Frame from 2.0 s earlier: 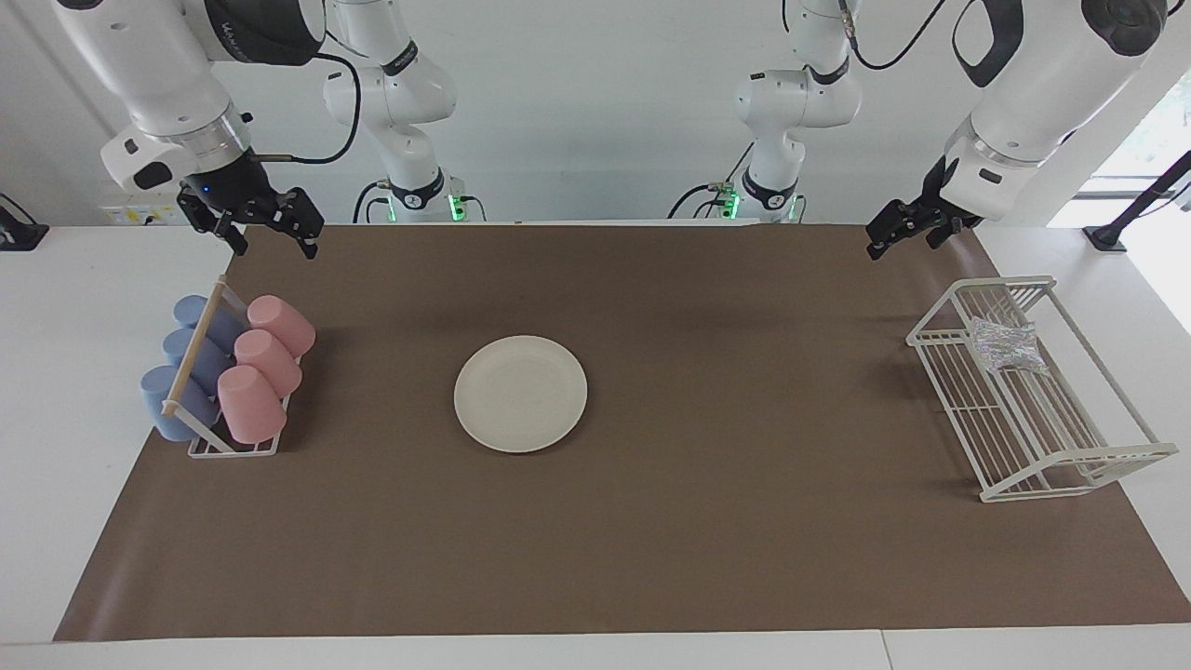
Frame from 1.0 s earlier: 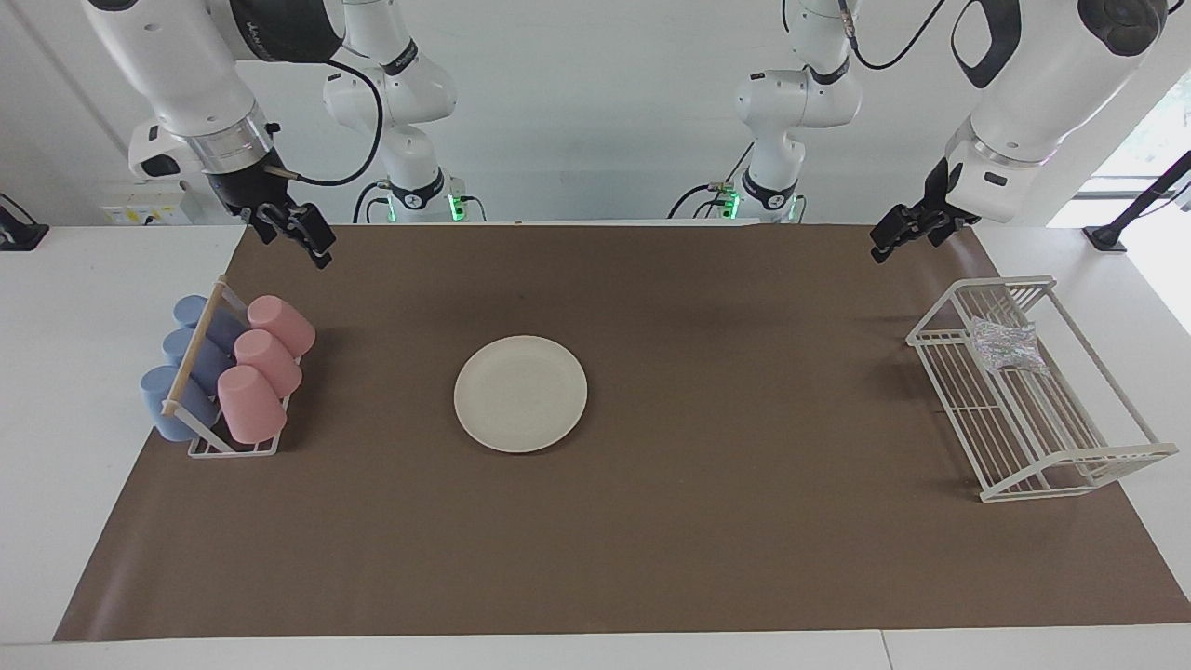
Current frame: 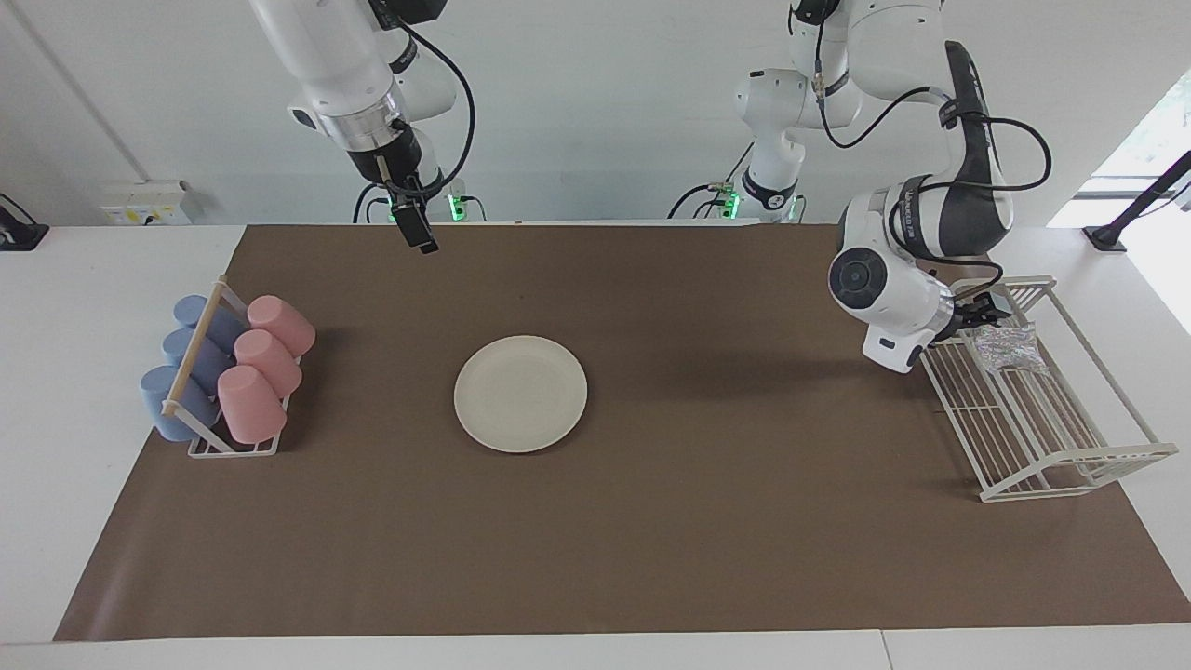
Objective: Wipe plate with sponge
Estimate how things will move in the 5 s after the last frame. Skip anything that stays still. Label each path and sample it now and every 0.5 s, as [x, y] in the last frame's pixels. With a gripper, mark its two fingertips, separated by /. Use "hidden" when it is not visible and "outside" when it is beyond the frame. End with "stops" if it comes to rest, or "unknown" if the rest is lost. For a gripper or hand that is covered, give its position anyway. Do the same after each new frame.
silver mesh sponge: [1007, 346] [1007, 346] [1010, 348] [1012, 346] [997, 331] [888, 298] [819, 272] [744, 255] [691, 244] [672, 236] [668, 233]
robot's left gripper: [931, 338]/[991, 317] [946, 353]/[1003, 335] [967, 350]/[1002, 339] [989, 345]/[992, 344] [983, 322]/[986, 321] [897, 290]/[899, 289] [832, 263]/[834, 263] [764, 240]/[764, 241] [710, 230]/[710, 231] [694, 222]/[694, 223] [692, 219]/[692, 221]
robot's right gripper: [418, 204]/[429, 251] [426, 202]/[434, 249] [433, 200]/[438, 247] [458, 190]/[463, 237] [462, 188]/[465, 235] [506, 183]/[503, 228] [550, 192]/[549, 230] [585, 209]/[584, 248] [620, 200]/[624, 238] [647, 214]/[653, 250] [652, 216]/[658, 251]

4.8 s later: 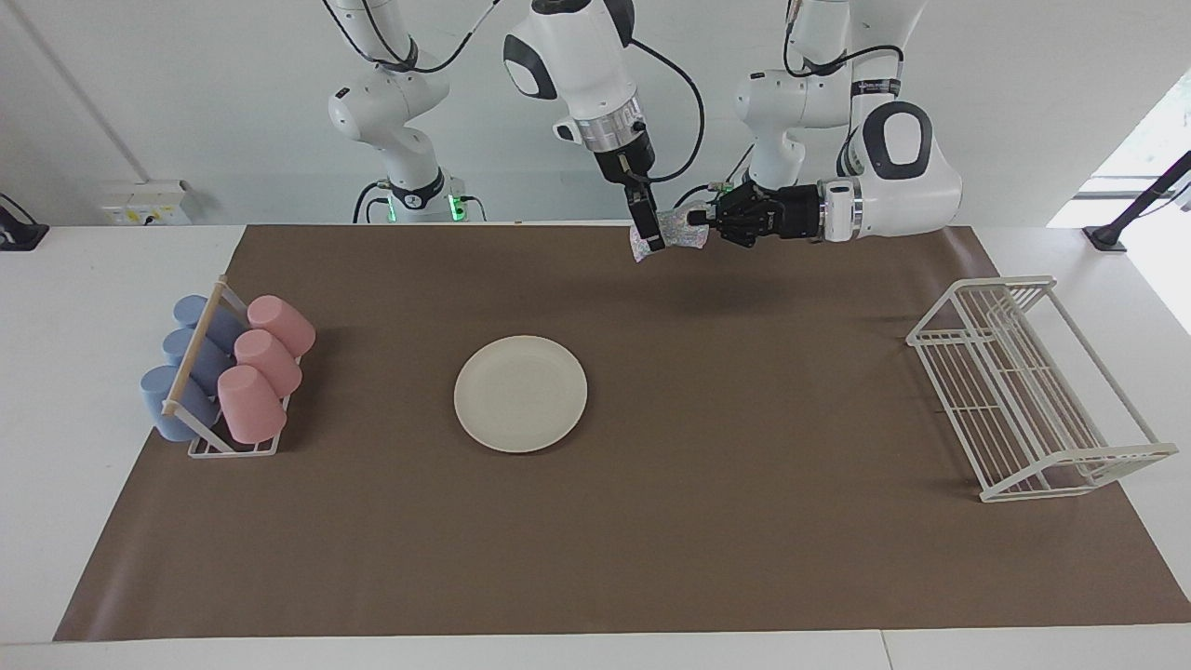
silver mesh sponge: [668, 233] [668, 233] [668, 233] [669, 233] [661, 239] [617, 288] [555, 359] [527, 378] [502, 394] [547, 379] [537, 382]
robot's left gripper: [693, 220]/[693, 222] [692, 218]/[692, 219] [692, 218]/[692, 219] [692, 217]/[692, 219] [691, 213]/[692, 220] [701, 202]/[711, 231] [728, 222]/[755, 243] [801, 242]/[840, 254] [817, 246]/[862, 254] stops
robot's right gripper: [652, 215]/[659, 250] [651, 218]/[658, 253] [652, 220]/[659, 254] [666, 232]/[668, 241] [662, 240]/[663, 244] [607, 294]/[609, 298] [535, 376]/[537, 380] [532, 388]/[534, 391] [494, 401]/[496, 404] [546, 380]/[548, 384] [530, 389]/[532, 392]

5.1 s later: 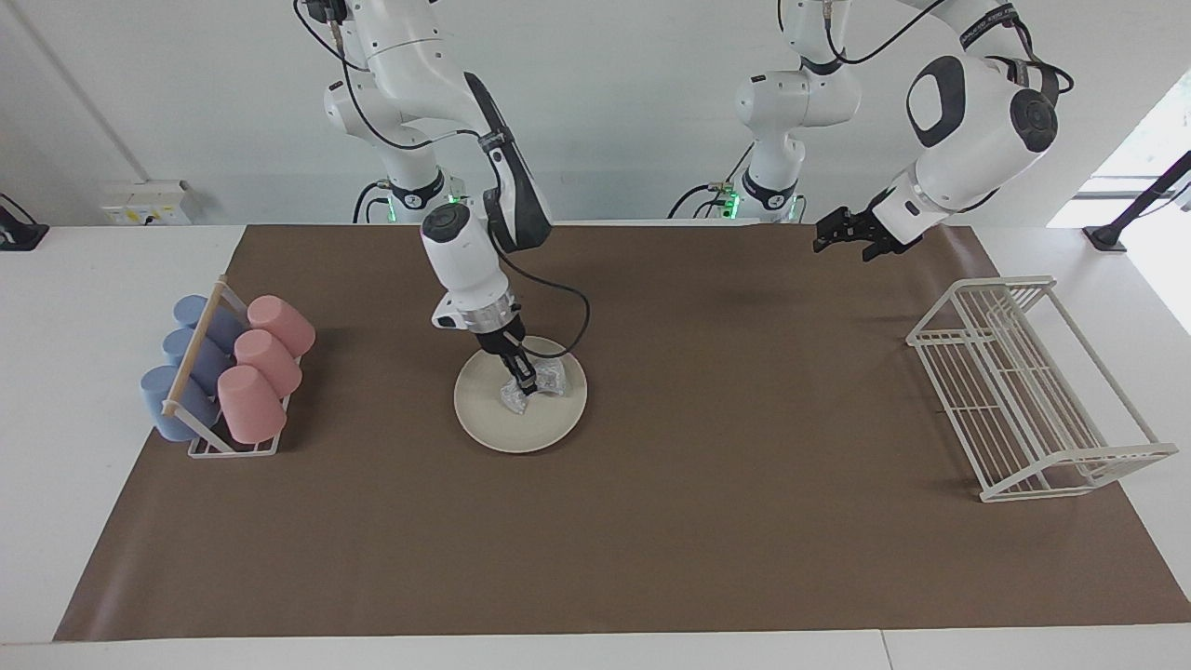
silver mesh sponge: [534, 383] [512, 391] [550, 373] [584, 337] [618, 276] [641, 243] [648, 238] [648, 238] [648, 238] [649, 238] [668, 251]
robot's left gripper: [819, 248]/[864, 256] [819, 249]/[864, 256] [819, 249]/[864, 256] [819, 249]/[864, 256] [783, 244]/[818, 251] [756, 227]/[765, 241] [716, 228]/[719, 247] [686, 235]/[689, 254] [666, 232]/[667, 236] [667, 233]/[667, 234] [680, 240]/[681, 241]
robot's right gripper: [519, 394]/[521, 397] [505, 398]/[507, 401] [540, 382]/[542, 385] [575, 340]/[577, 344] [617, 268]/[619, 272] [642, 241]/[644, 246] [641, 243]/[642, 247] [641, 243]/[642, 247] [641, 243]/[642, 247] [630, 239]/[636, 252] [504, 254]/[544, 287]

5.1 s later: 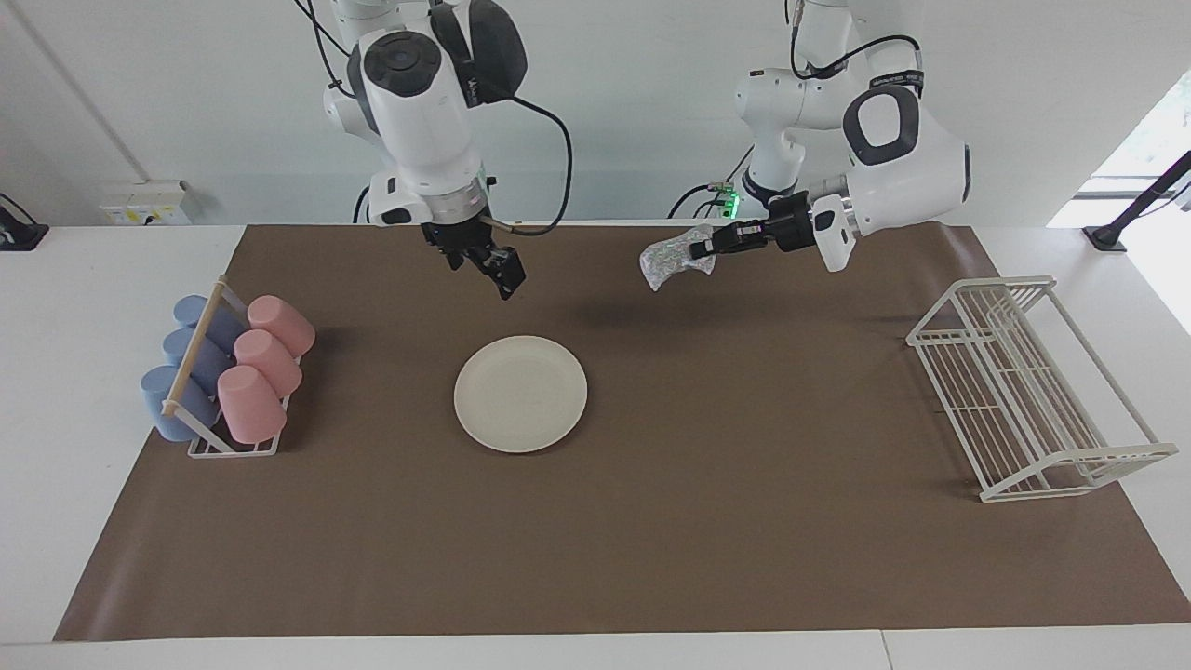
silver mesh sponge: [677, 257] [737, 275] [834, 279] [913, 282] [970, 318] [1020, 354] stops
robot's left gripper: [689, 248]/[690, 249] [754, 272]/[755, 271] [830, 268]/[833, 267] [911, 261]/[914, 260] [997, 304]/[1001, 302] [1012, 345]/[1015, 343] [1005, 352]/[1008, 350] [989, 365]/[1019, 338] [974, 370]/[1020, 329] [951, 350]/[998, 306] [935, 264]/[986, 236]
robot's right gripper: [468, 265]/[514, 294] [363, 296]/[420, 307] [273, 275]/[336, 278] [259, 253]/[323, 254] [254, 258]/[318, 258] [253, 259]/[318, 258] [244, 258]/[311, 259] stops

